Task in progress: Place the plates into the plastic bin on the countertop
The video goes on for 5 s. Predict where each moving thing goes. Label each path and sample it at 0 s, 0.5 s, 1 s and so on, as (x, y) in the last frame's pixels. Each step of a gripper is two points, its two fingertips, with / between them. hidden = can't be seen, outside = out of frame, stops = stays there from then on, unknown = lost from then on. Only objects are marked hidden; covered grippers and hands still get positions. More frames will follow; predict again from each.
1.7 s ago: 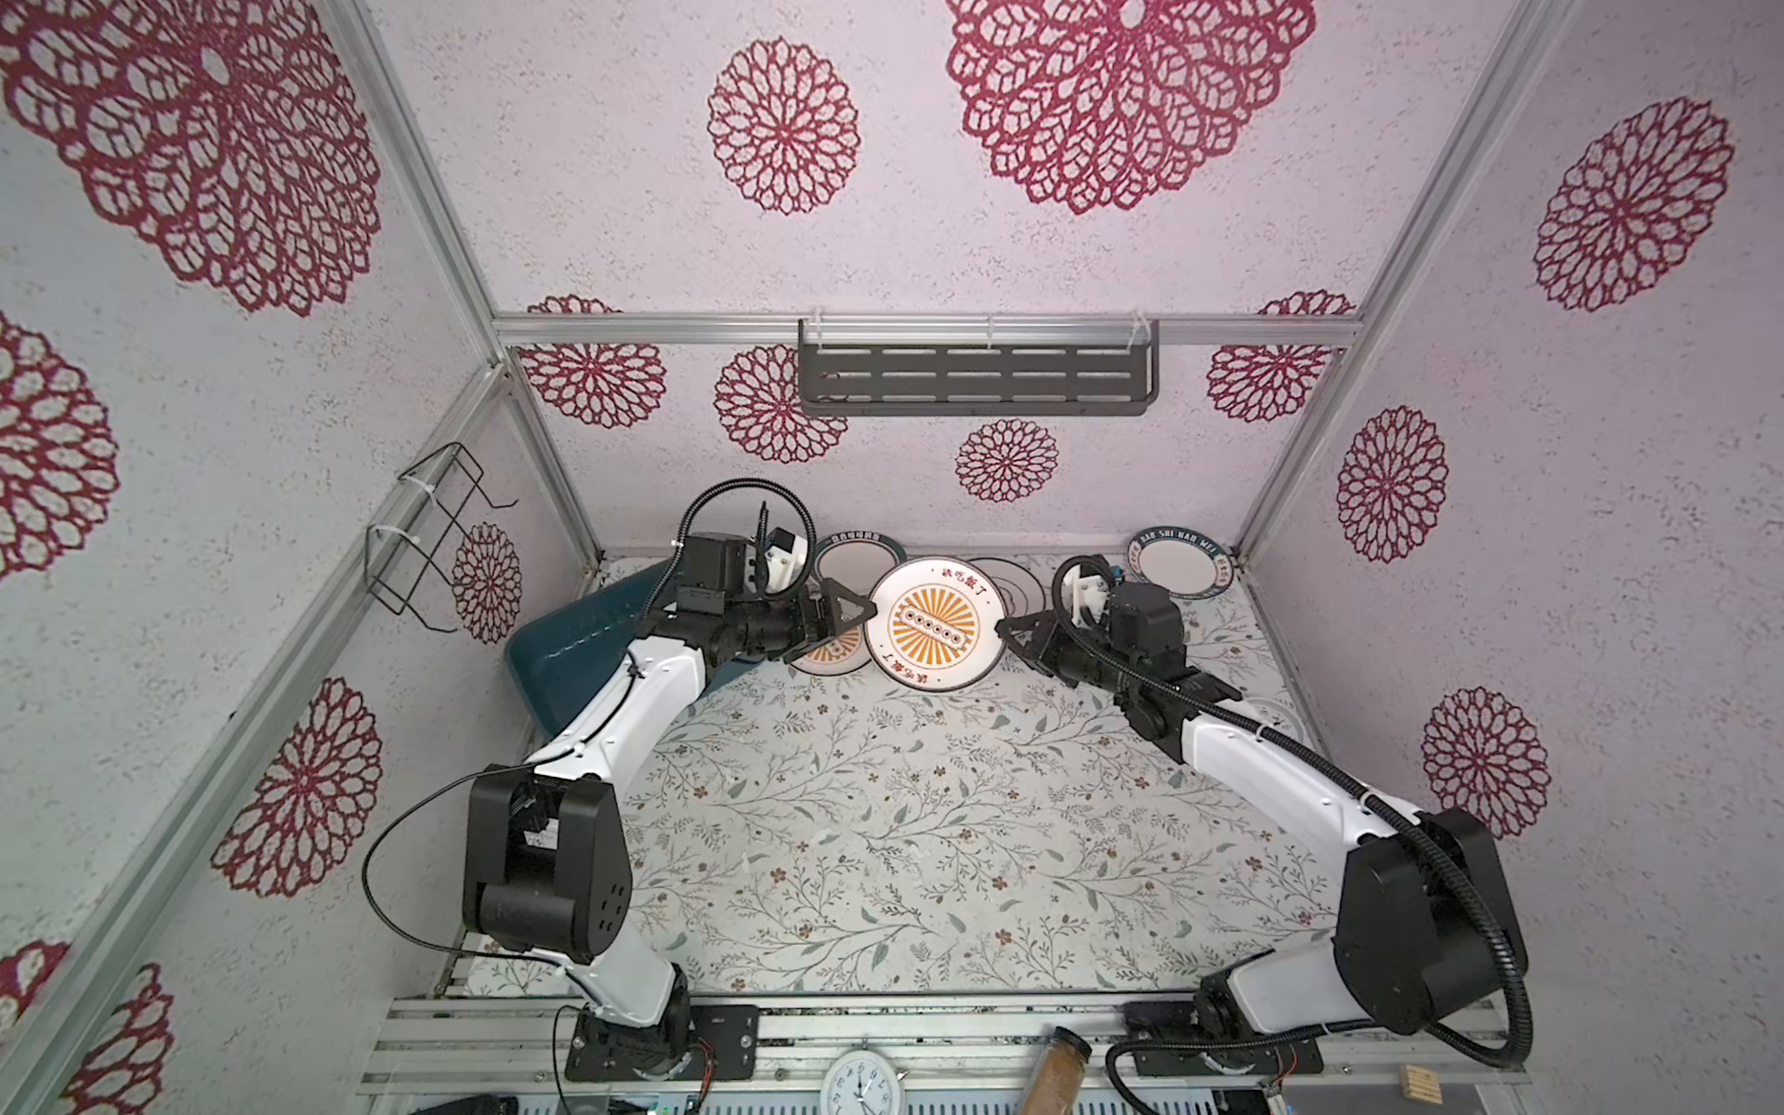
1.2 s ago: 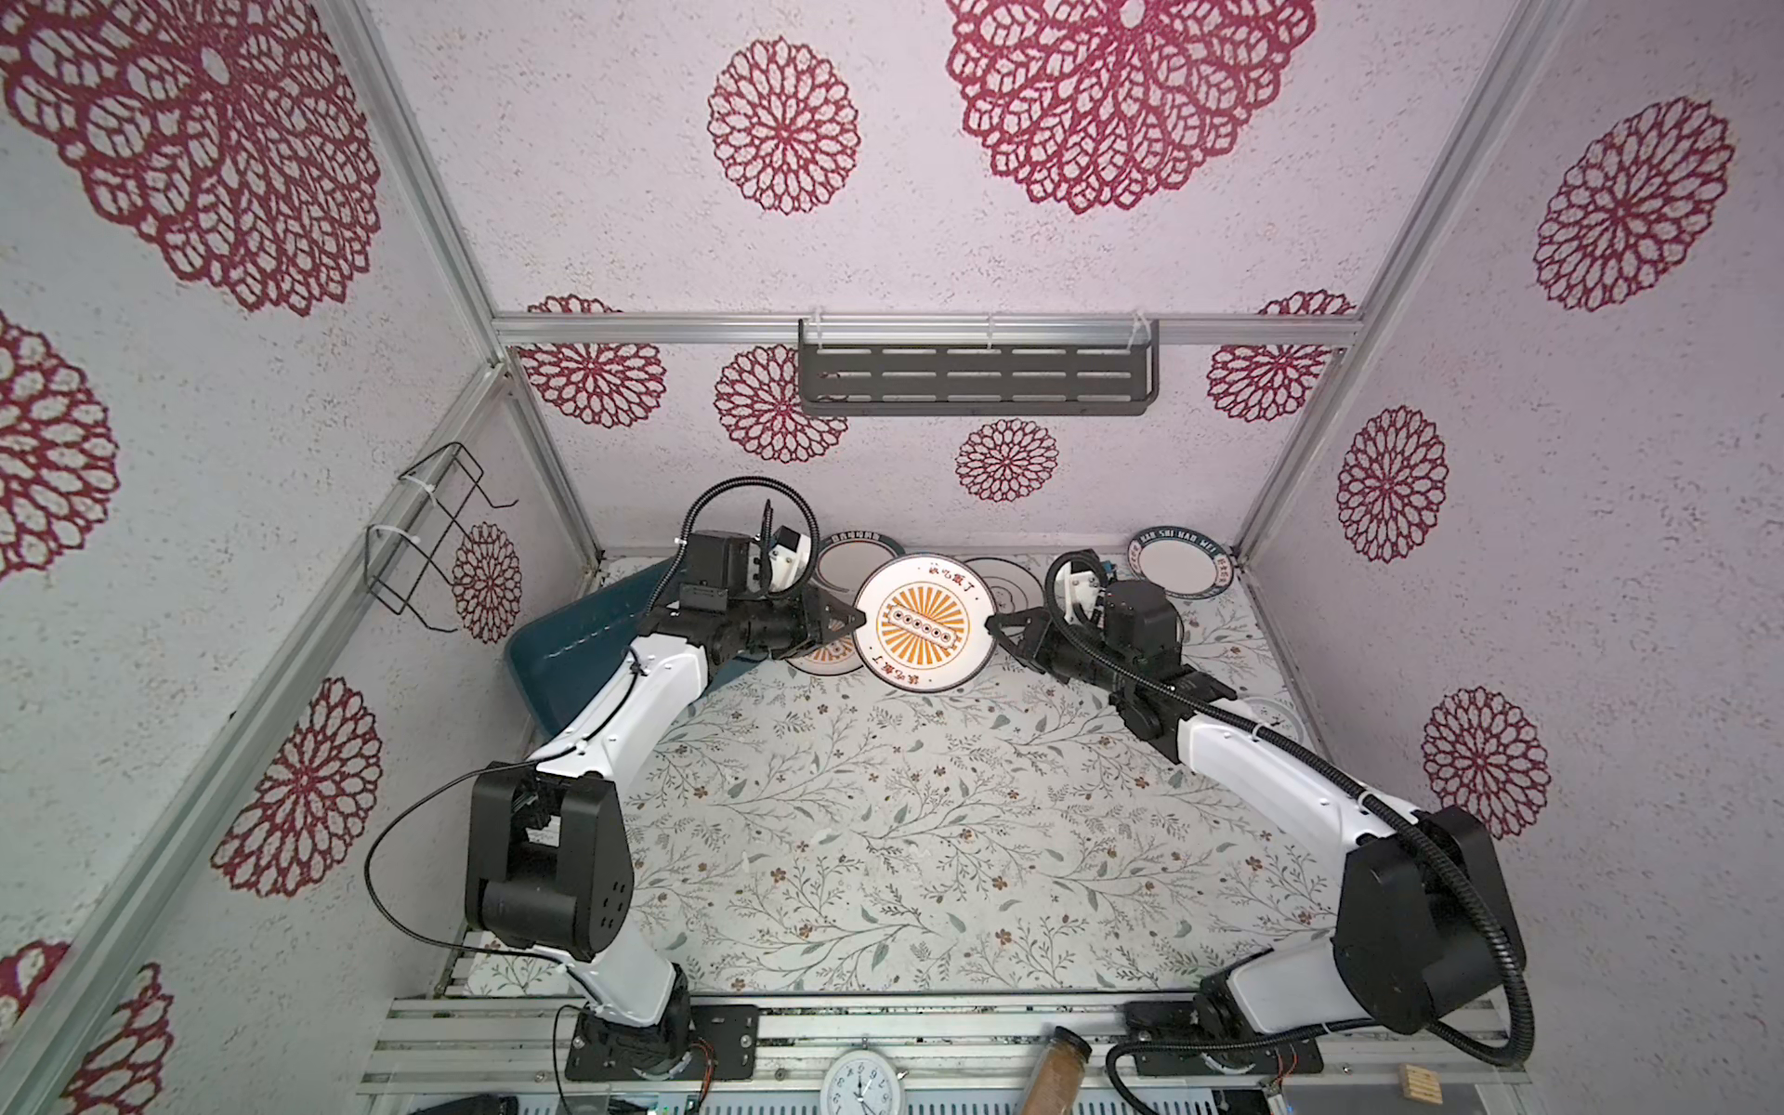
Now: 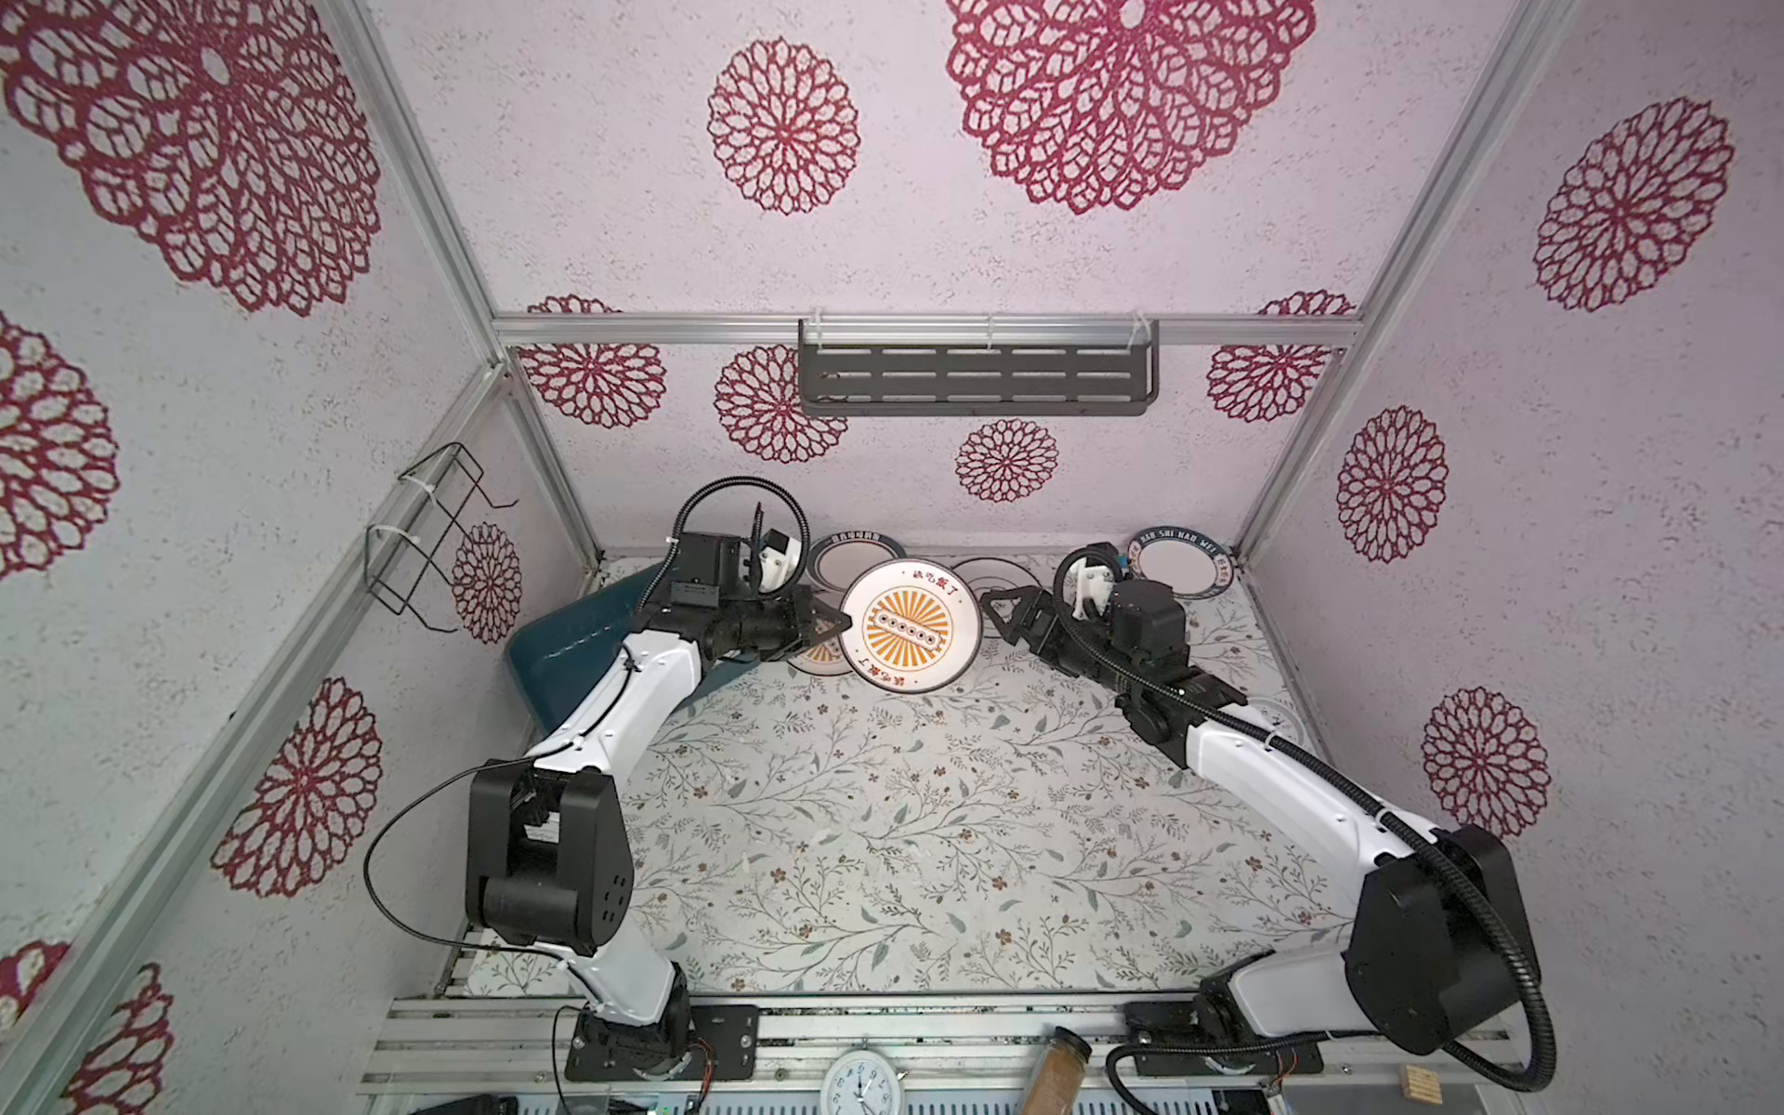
orange sunburst plate: (909, 624) (820, 619) (732, 613) (690, 620) (689, 626) (695, 629) (697, 632) hidden hidden hidden hidden
robot's left gripper: (845, 623)/(848, 621) (733, 605)/(735, 603) (660, 629)/(661, 627) (636, 639)/(638, 636) (650, 641)/(652, 638) (638, 668)/(667, 629) (630, 640)/(679, 599) (744, 600)/(795, 580) (824, 617)/(864, 602) stops
robot's right gripper: (983, 600)/(1020, 622) (1029, 591)/(1066, 614) (1099, 593)/(1137, 620) (1104, 602)/(1142, 631) (1104, 602)/(1142, 631) (1104, 603)/(1141, 632) (1106, 611)/(1144, 646) (1094, 629)/(1130, 671) (1106, 632)/(1135, 676) (1121, 627)/(1137, 663) (1134, 647)/(1137, 659)

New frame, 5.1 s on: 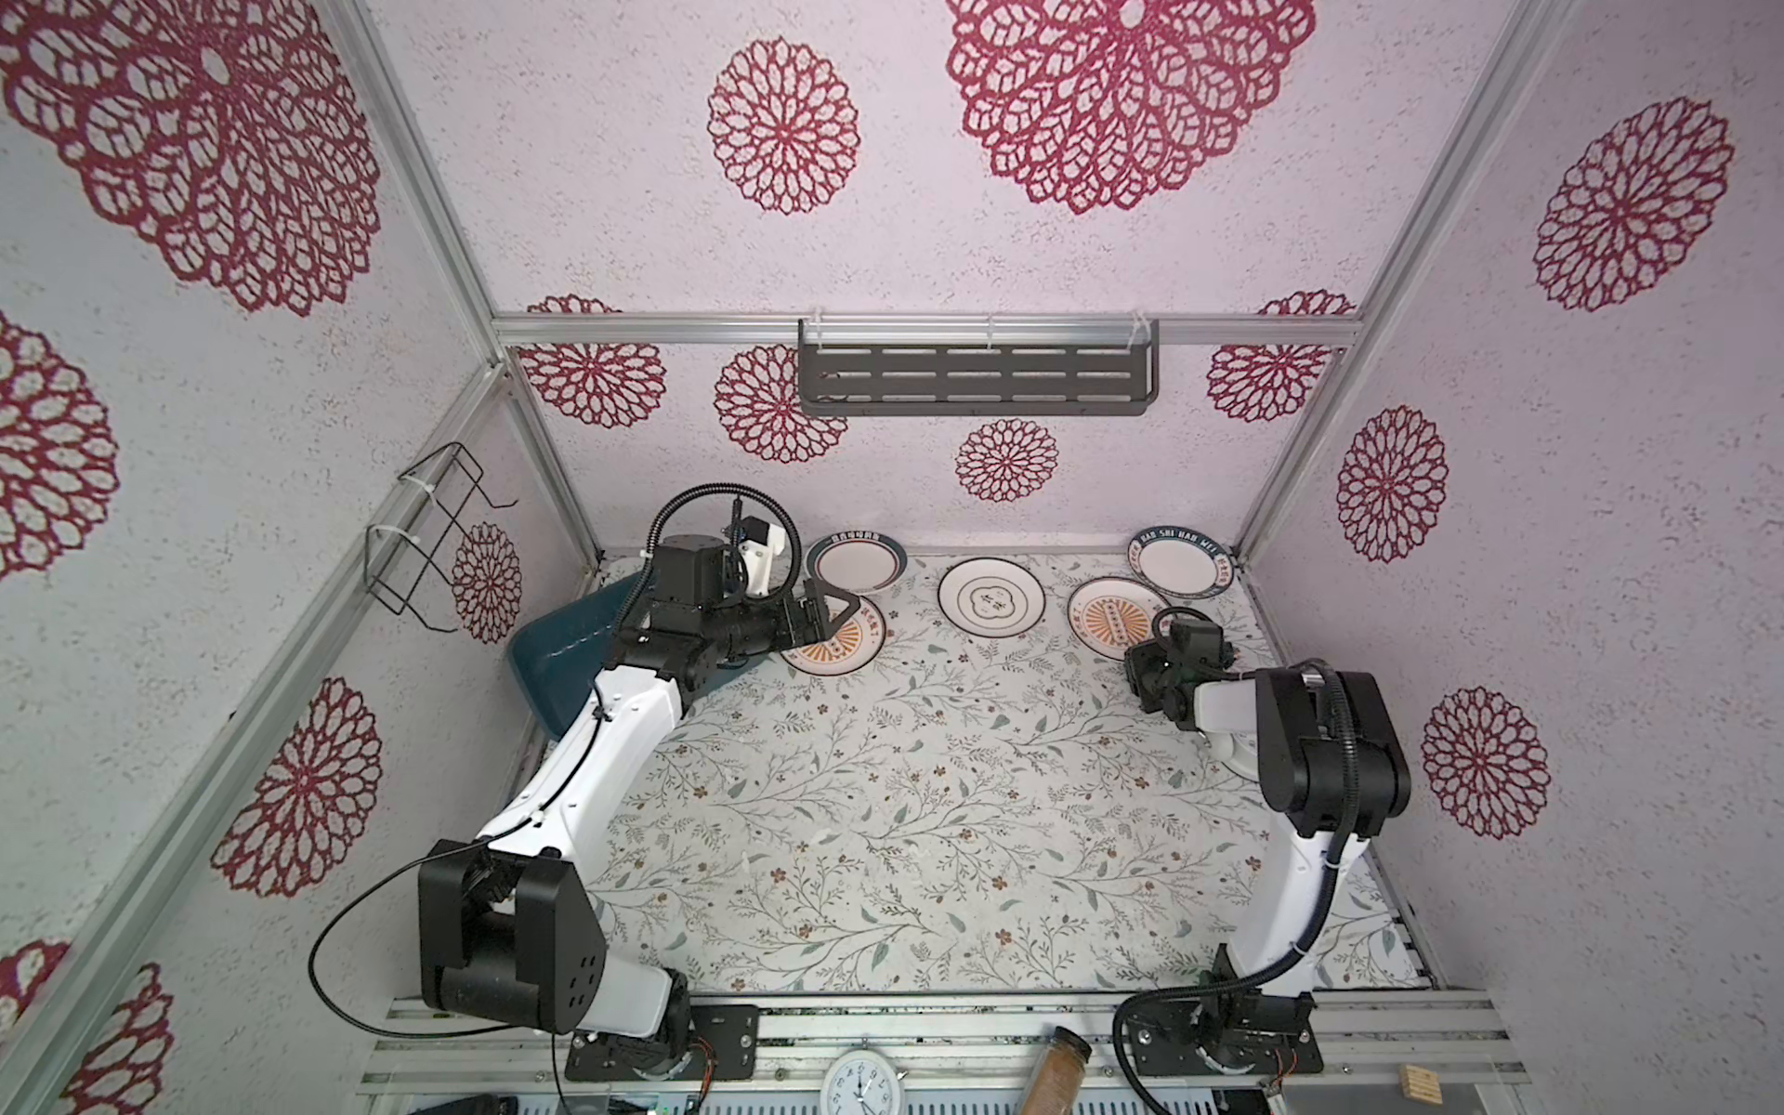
orange sunburst plate: (1121, 616) (1119, 630) (1102, 639) (1024, 626) (946, 613) (910, 610) (904, 613) (898, 616) (802, 595) (748, 599) (704, 609)
robot's left gripper: (813, 616)/(858, 603) (811, 616)/(857, 603) (809, 611)/(855, 597) (815, 620)/(860, 601) (824, 635)/(864, 613) (841, 627)/(855, 618) (847, 621)/(850, 619) (843, 620)/(845, 618) (758, 608)/(761, 606) (661, 622)/(663, 620) (653, 635)/(654, 632)
robot's right gripper: (1134, 651)/(1136, 658) (1140, 661)/(1140, 662) (1150, 674)/(1151, 675) (1090, 625)/(1091, 626) (994, 617)/(995, 617) (965, 621)/(966, 621) (957, 607)/(969, 620) (956, 595)/(979, 618) (982, 577)/(1015, 598) (1052, 568)/(1090, 592) (1072, 582)/(1114, 607)

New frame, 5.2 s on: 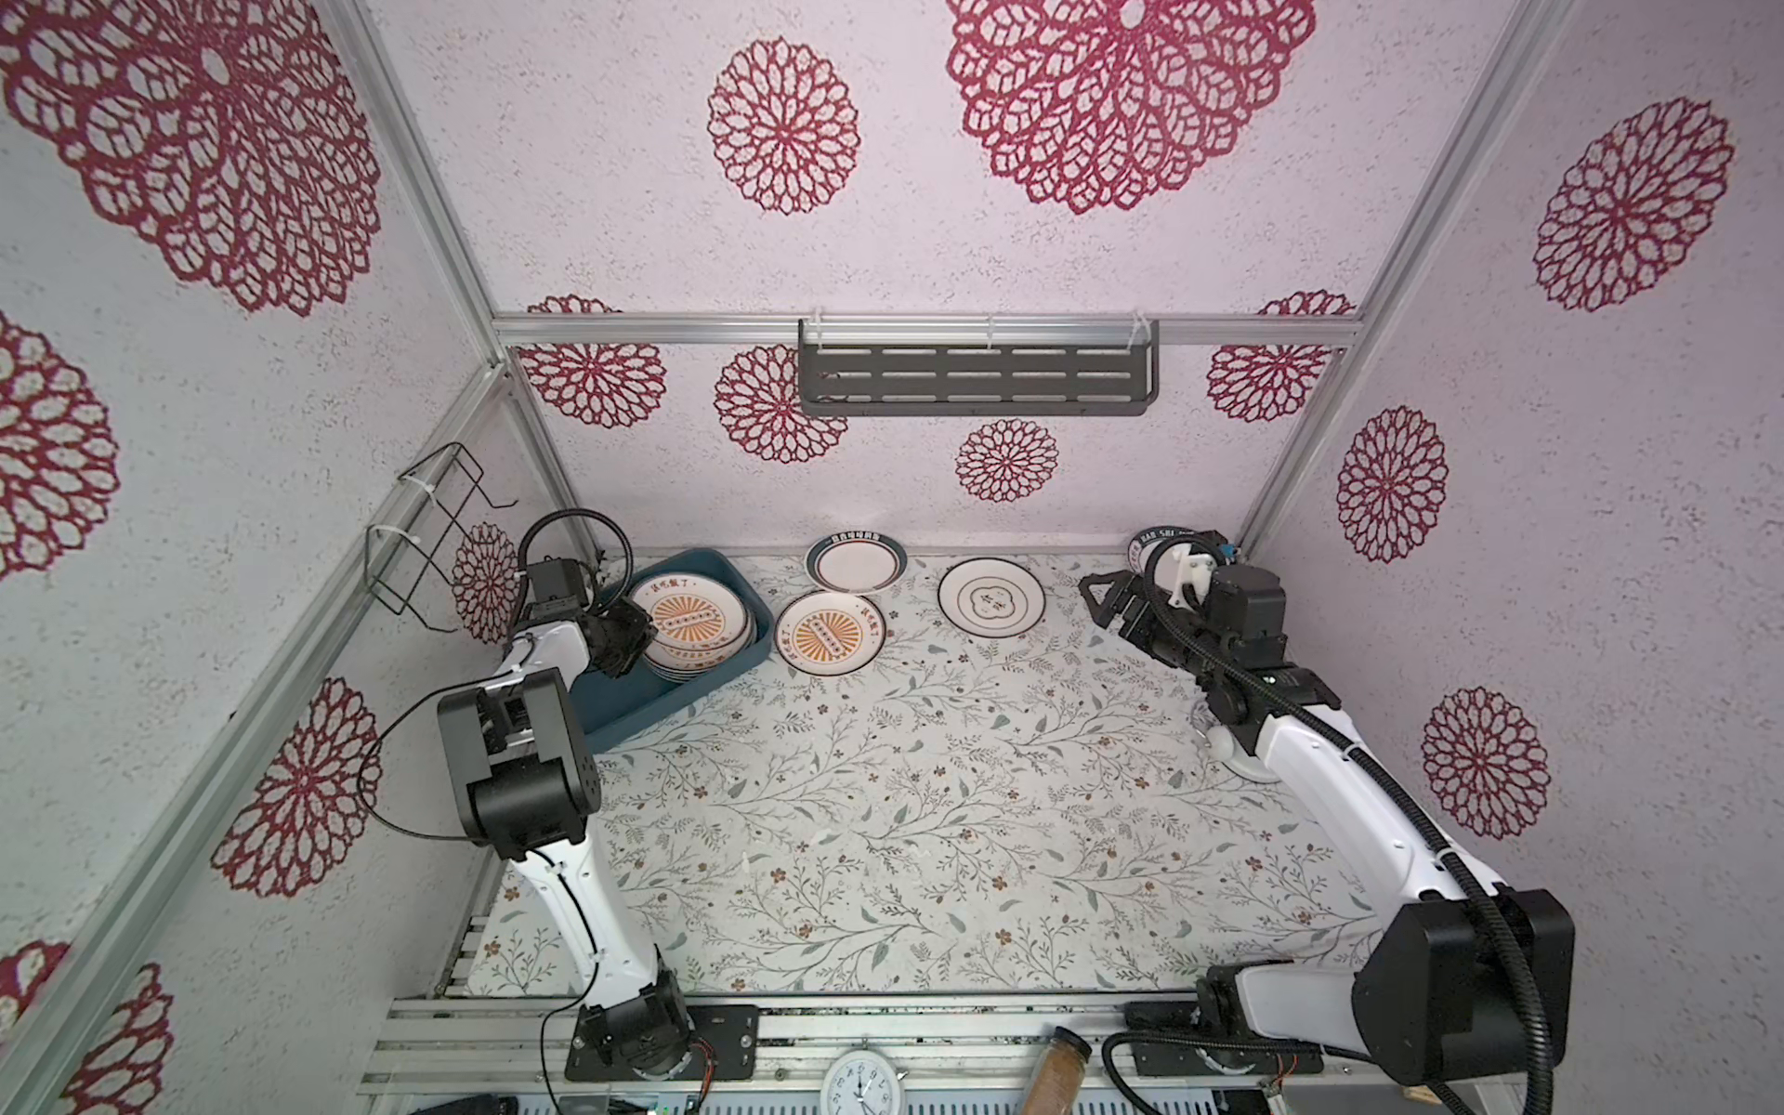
green-rimmed white plate: (1179, 563) (1179, 563) (1179, 563) (1179, 563) (1179, 563) (1179, 563) (1179, 563) (1179, 563) (1179, 563) (1170, 570) (1149, 588)
robot's left gripper: (655, 633)/(656, 630) (655, 653)/(668, 635) (630, 663)/(666, 627) (669, 627)/(726, 593) (779, 612)/(839, 595) (852, 619)/(910, 609) (934, 595)/(991, 595) (979, 622)/(1038, 630) (969, 623)/(1030, 632) (956, 639)/(1018, 648) (937, 617)/(1001, 626)
robot's right gripper: (1082, 583)/(1127, 608) (1088, 590)/(1134, 617) (1096, 592)/(1142, 620) (1100, 596)/(1145, 629) (1132, 591)/(1169, 636) (1163, 580)/(1182, 629) (1175, 565)/(1186, 610) (1188, 565)/(1189, 595) (1187, 584)/(1187, 587) (1188, 602)/(1188, 603) (1173, 617)/(1173, 618)

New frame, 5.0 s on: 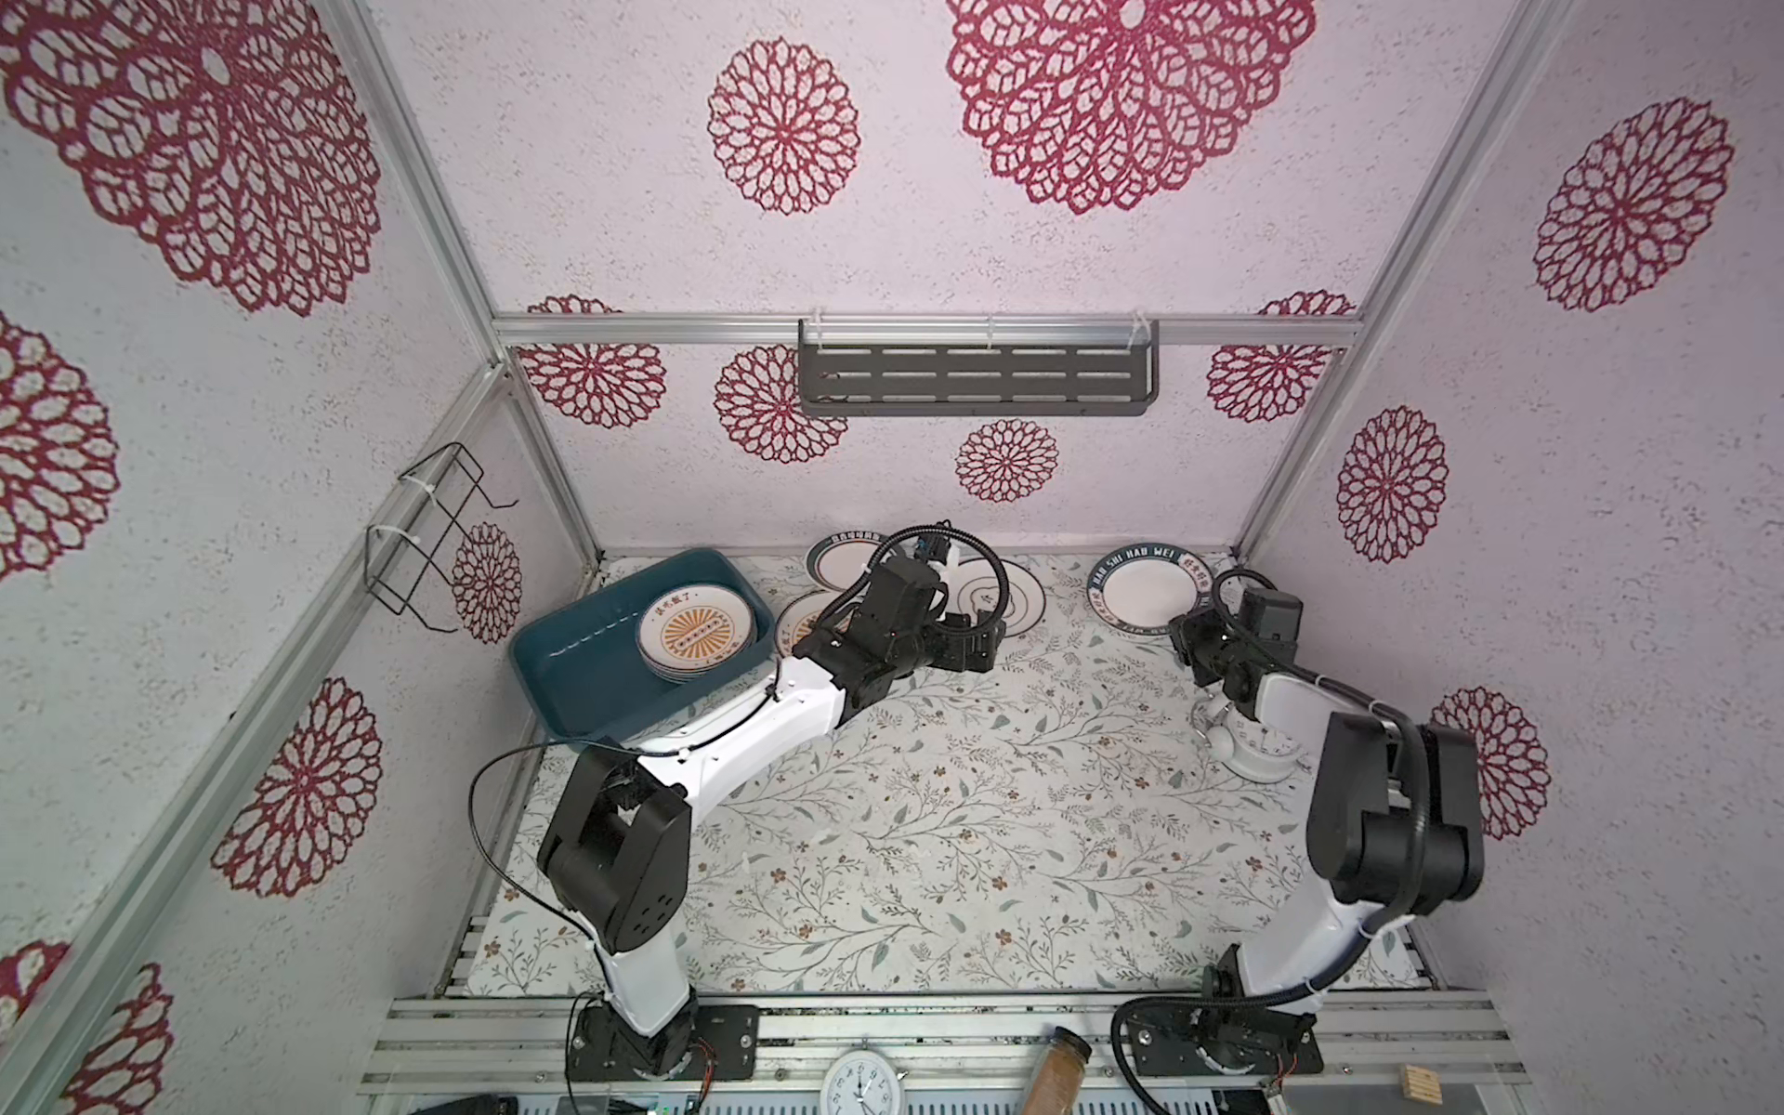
green-rimmed white plate: (1149, 588) (1094, 587) (1065, 584) (1030, 581) (921, 575) (788, 584) (687, 608) (688, 619) stops
robot's left gripper: (937, 617)/(1001, 626) (948, 593)/(1002, 592) (980, 591)/(1010, 588) (993, 580)/(995, 580) (912, 596)/(914, 595) (718, 596)/(720, 594) (653, 640)/(654, 638) (651, 640)/(652, 637) (648, 643)/(653, 635) (635, 657)/(660, 622) (642, 597)/(694, 556)
robot's right gripper: (1173, 617)/(1173, 618) (1133, 625)/(1134, 626) (1106, 619)/(1106, 620) (1095, 615)/(1097, 619) (1095, 588)/(1115, 614) (1041, 576)/(1070, 590) (953, 590)/(984, 584) (951, 598)/(984, 589) stops

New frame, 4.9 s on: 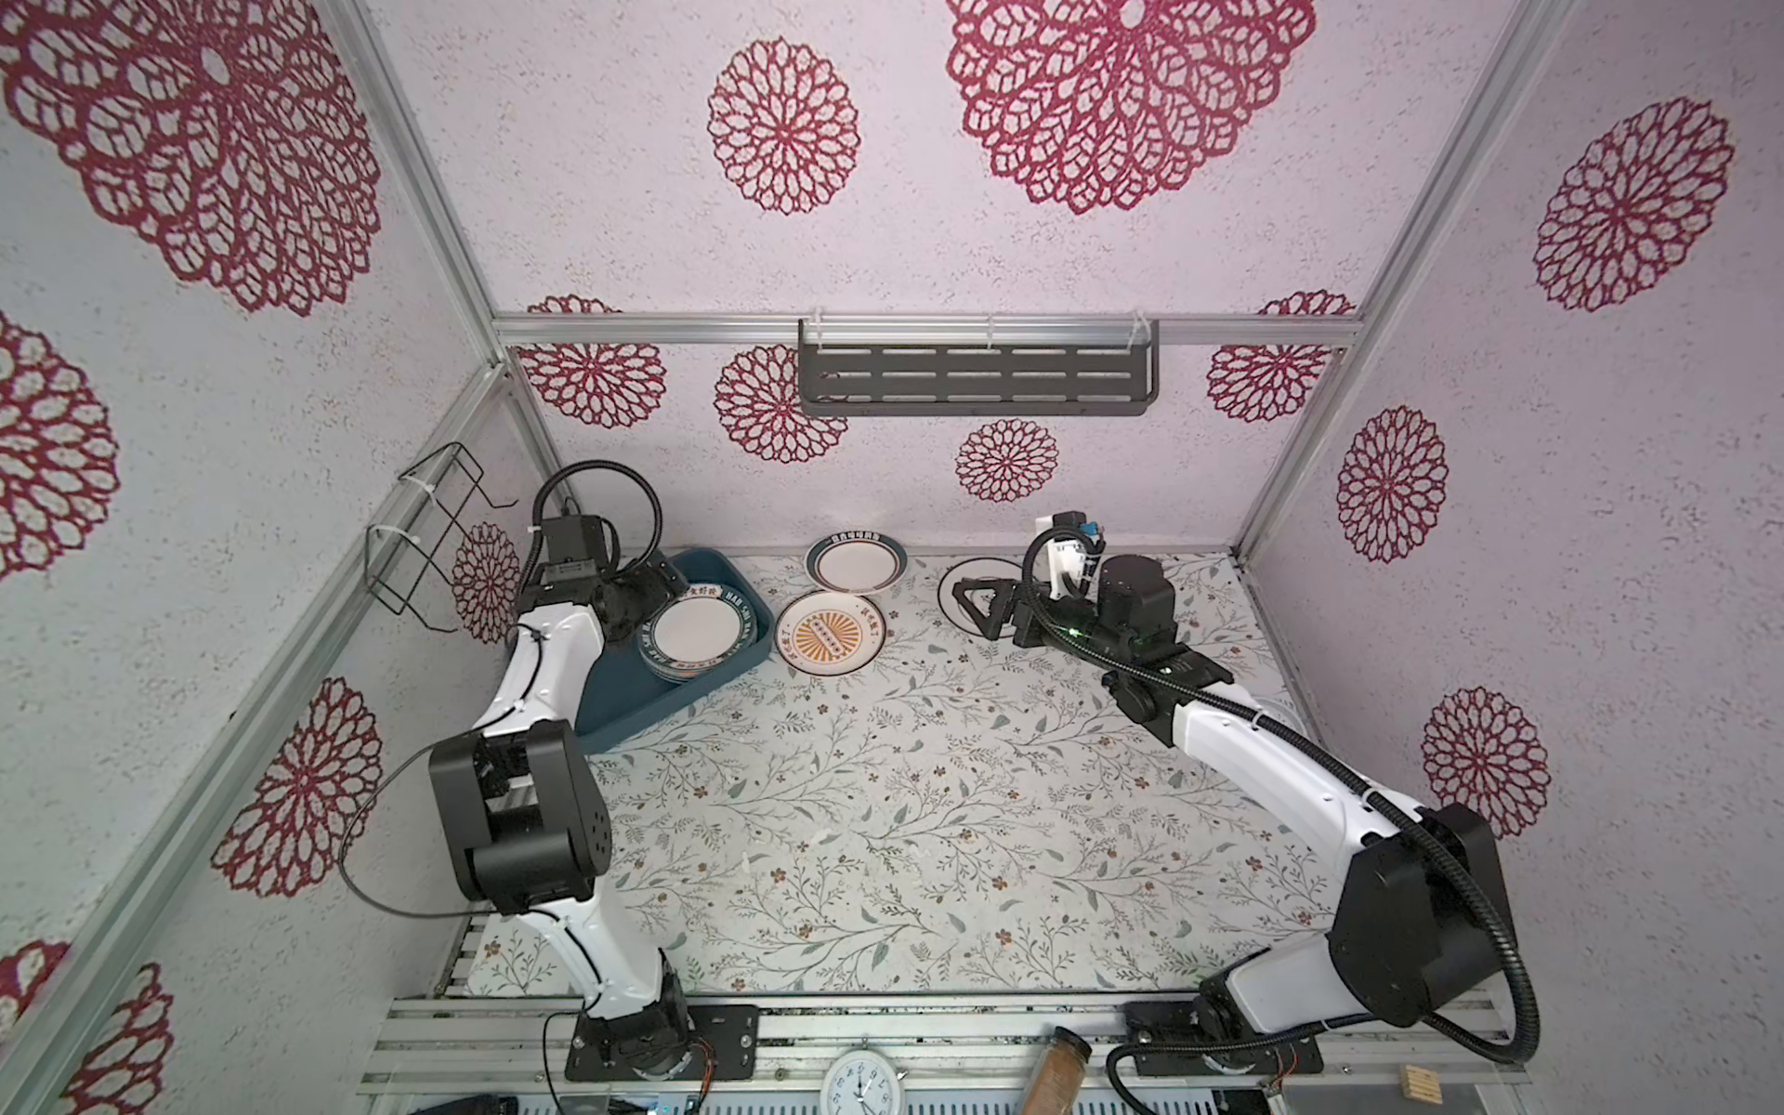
white plate with thin dark rim: (990, 597) (990, 597) (990, 597) (990, 597) (990, 597) (984, 602) (944, 604) (904, 617) (893, 621) (870, 622) (765, 612)
robot's left gripper: (638, 620)/(683, 578) (730, 583)/(793, 570) (819, 627)/(872, 628) (873, 661)/(922, 663) (870, 661)/(920, 663) (857, 662)/(912, 664) (833, 648)/(889, 644) (817, 641)/(853, 627) (836, 634)/(842, 631) (822, 628)/(824, 627) (725, 623)/(727, 621)
robot's right gripper: (958, 590)/(998, 588) (975, 570)/(1016, 590) (1015, 599)/(1049, 634) (1012, 597)/(1034, 625) (1026, 619)/(1027, 622) (1030, 631)/(1031, 632) (1026, 601)/(1027, 602) (963, 623)/(964, 624) (948, 627)/(949, 628) (930, 605)/(953, 622) (972, 570)/(1004, 584)

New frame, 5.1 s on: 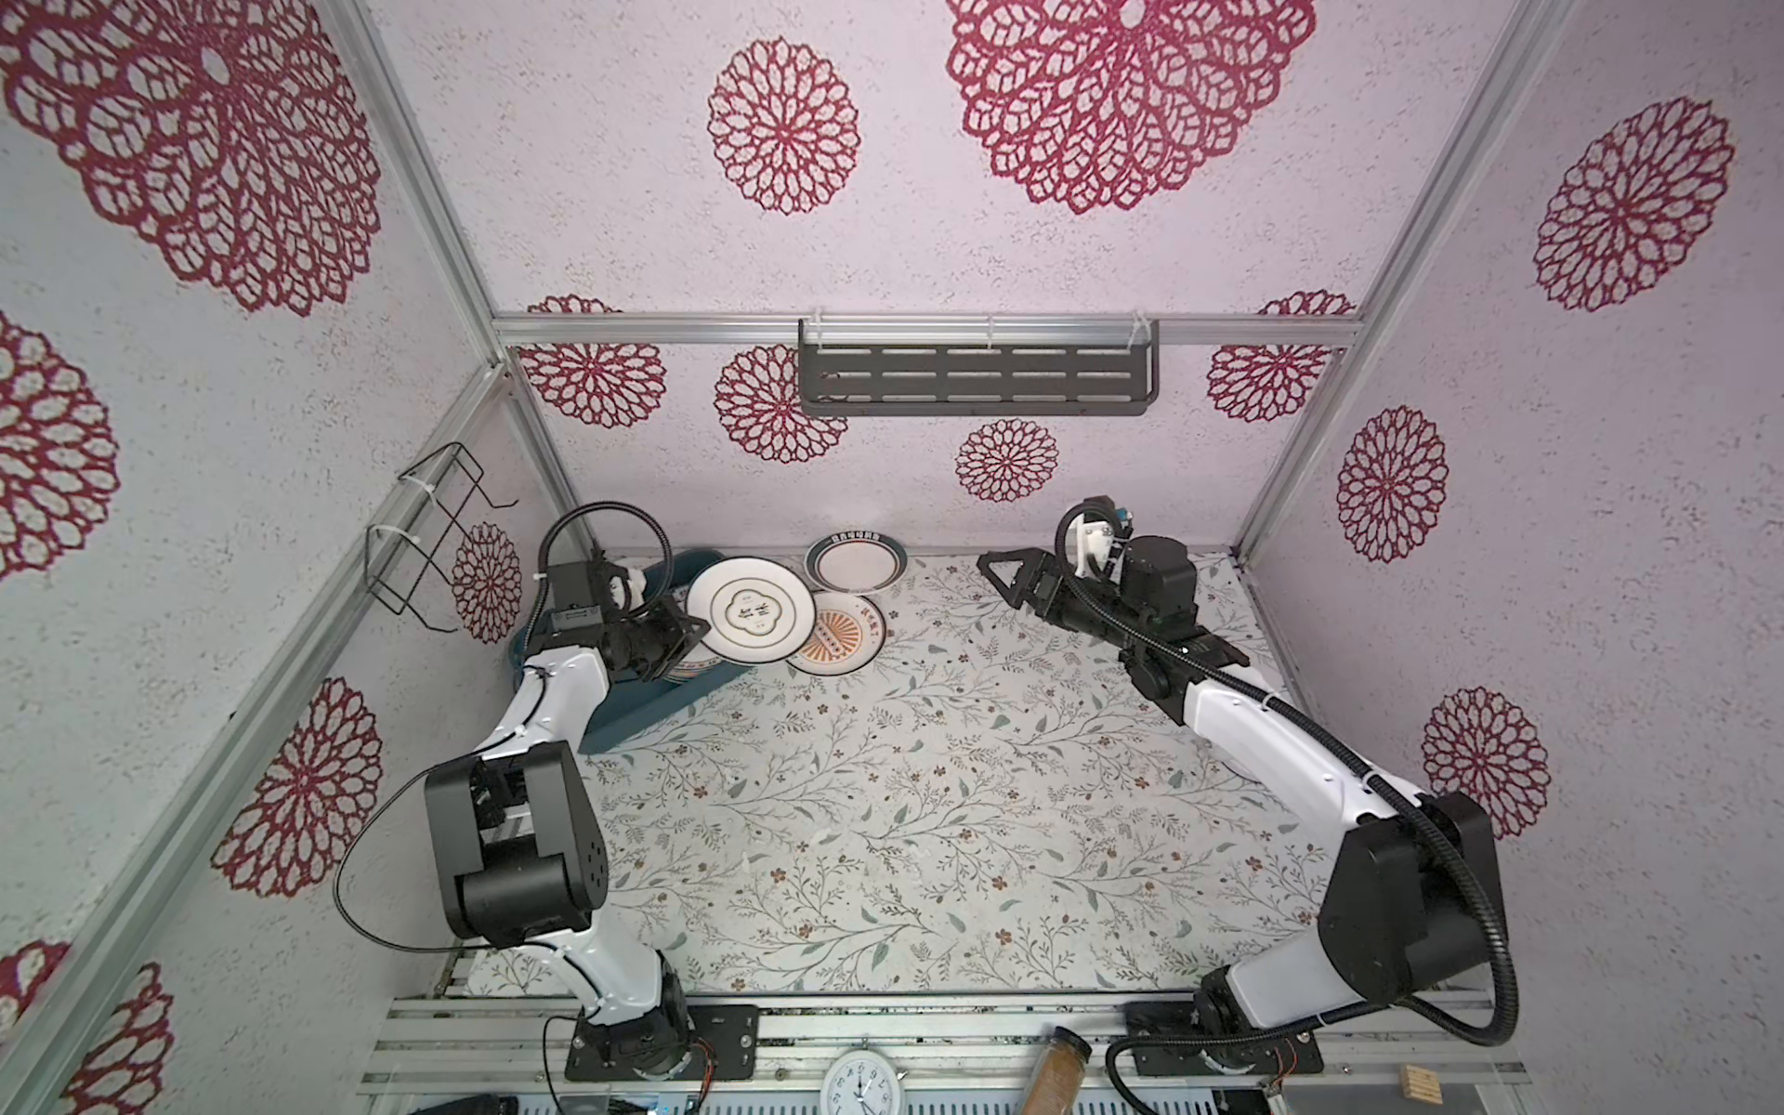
white plate with thin dark rim: (750, 610) (708, 615) (688, 605) (686, 606) (691, 610) stops
robot's left gripper: (708, 628)/(710, 626) (664, 636)/(665, 633) (655, 633)/(656, 630) (653, 632)/(658, 622) (651, 640)/(672, 608) (637, 661)/(669, 625) (629, 628)/(682, 584) (693, 630)/(750, 601) stops
robot's right gripper: (981, 565)/(1014, 579) (992, 576)/(1025, 591) (1011, 575)/(1045, 590) (1017, 573)/(1051, 589) (1019, 583)/(1055, 601) (999, 607)/(1033, 630) (951, 614)/(978, 636) (900, 616)/(923, 637) (869, 628)/(886, 643) (879, 638)/(884, 643) (884, 643)/(884, 644)

